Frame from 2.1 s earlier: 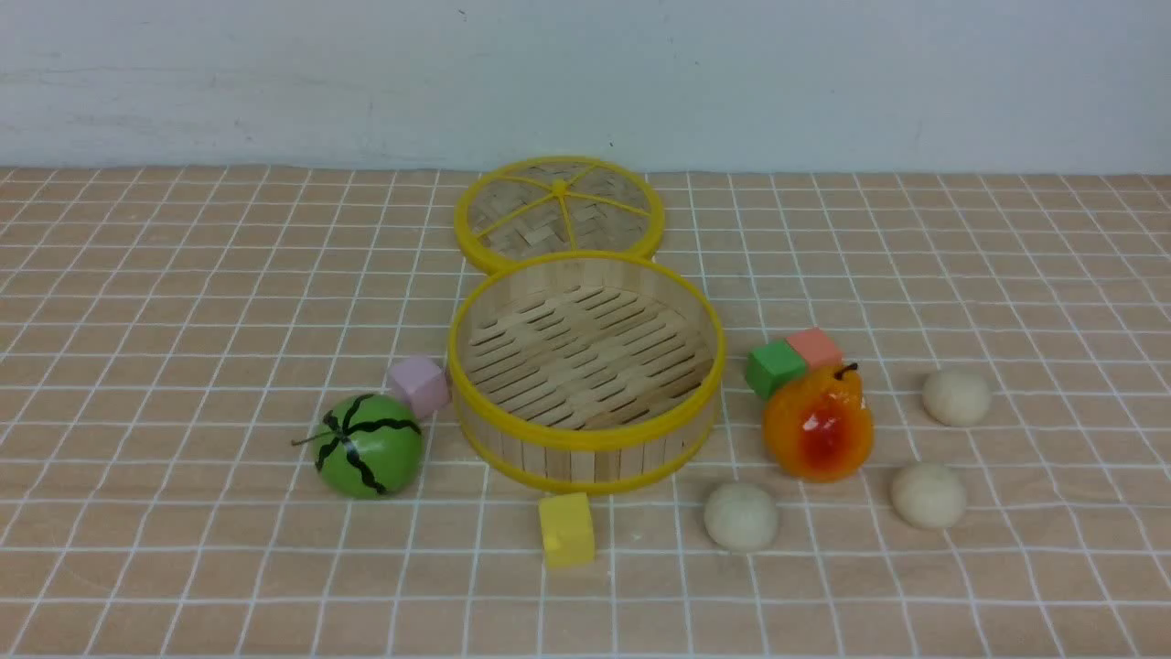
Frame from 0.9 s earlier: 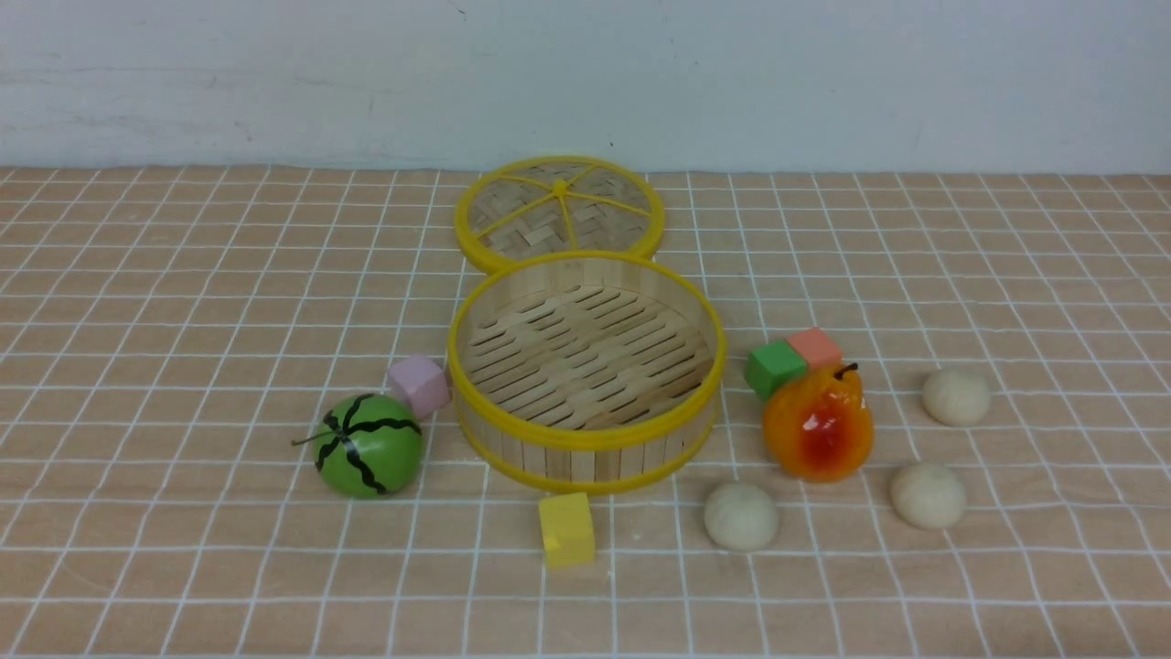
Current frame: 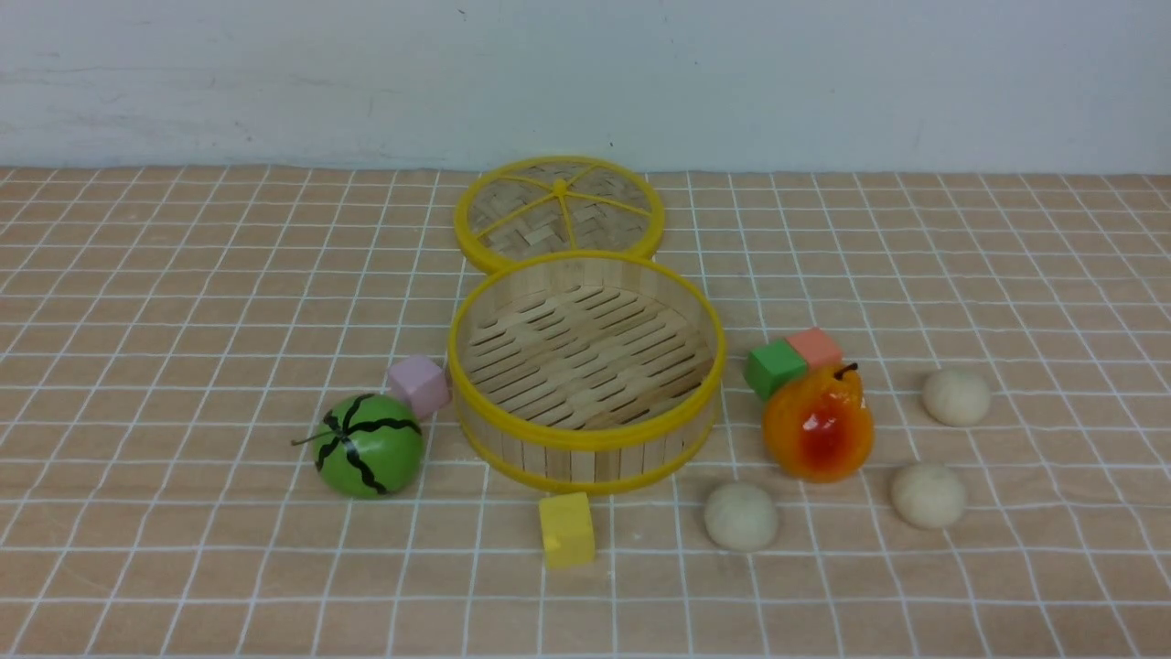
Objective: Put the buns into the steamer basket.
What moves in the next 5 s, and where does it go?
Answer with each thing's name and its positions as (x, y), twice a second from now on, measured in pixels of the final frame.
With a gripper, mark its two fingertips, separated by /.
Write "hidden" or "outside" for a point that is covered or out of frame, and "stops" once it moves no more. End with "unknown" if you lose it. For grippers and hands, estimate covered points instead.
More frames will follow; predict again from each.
white bun: (928, 496) (928, 496) (928, 496) (928, 496) (928, 496) (928, 496) (927, 497) (926, 498) (911, 317) (754, 340) (597, 362)
robot's right gripper: outside outside outside (1001, 482)/(1039, 482) (967, 482)/(1002, 480) (944, 478)/(978, 469) (921, 468)/(955, 462) (920, 480)/(928, 479) (911, 299)/(914, 299) (611, 297)/(614, 296) (580, 353)/(620, 341)

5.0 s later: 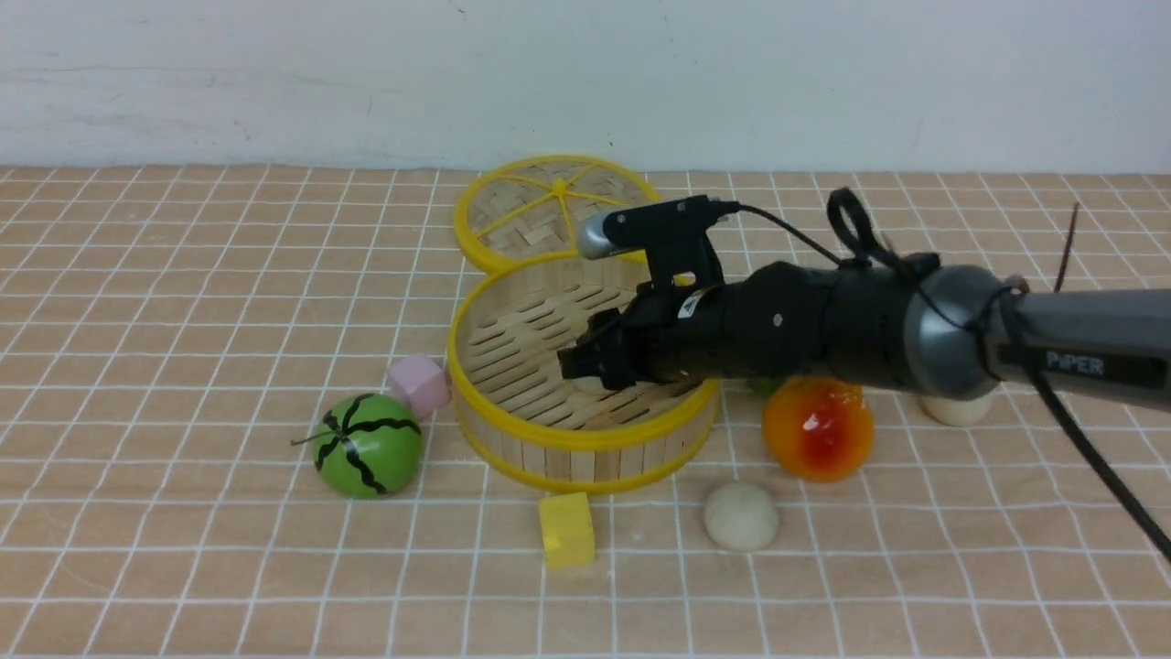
white bun: (741, 516) (741, 516) (741, 517) (738, 480) (721, 325) (671, 354) stops
white bun: (957, 395) (957, 395) (957, 395) (957, 395) (957, 395) (957, 395) (957, 395) (957, 395) (957, 396) (960, 398) (862, 289)
robot's right gripper: (580, 353)/(620, 341) (675, 385)/(722, 354) (720, 498)/(751, 482) (734, 492)/(737, 490) (718, 264)/(721, 263) (665, 350)/(670, 348) (665, 300)/(724, 283) (931, 294)/(990, 292) (927, 369)/(968, 367) (945, 392)/(971, 389) (858, 278)/(861, 277)

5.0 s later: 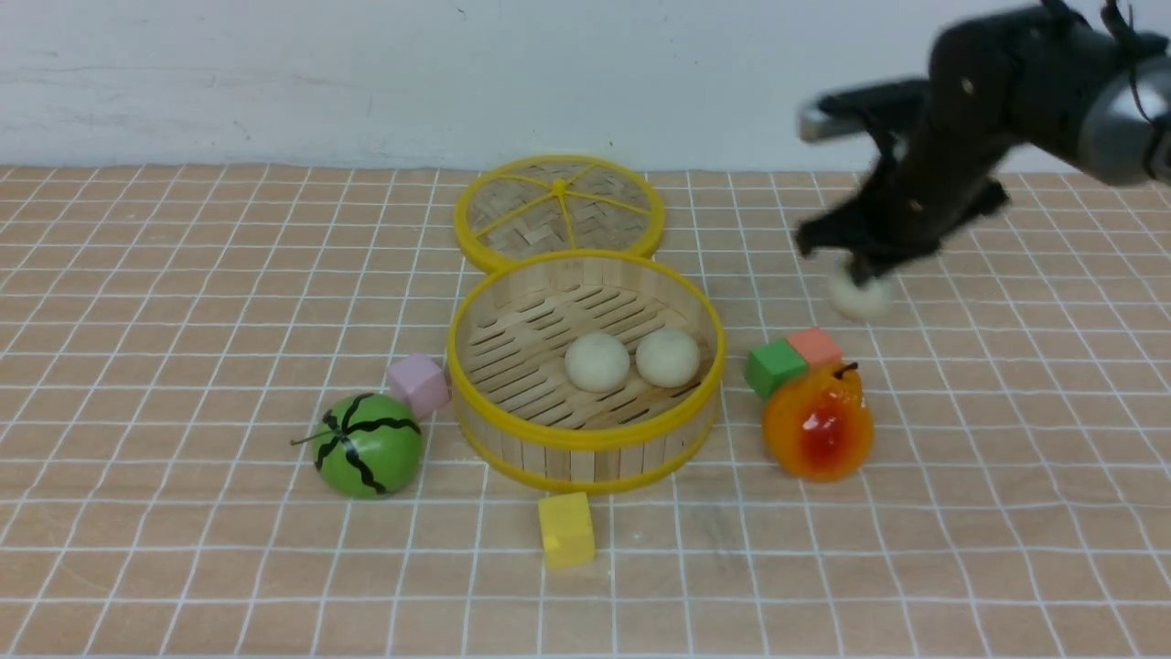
white bun: (862, 289) (556, 286) (516, 361) (492, 359) stops
robot's right gripper: (858, 278)/(861, 277) (555, 267)/(558, 266) (506, 349)/(515, 343) (562, 290)/(603, 263) (1116, 94)/(1116, 94) outside outside outside outside outside outside

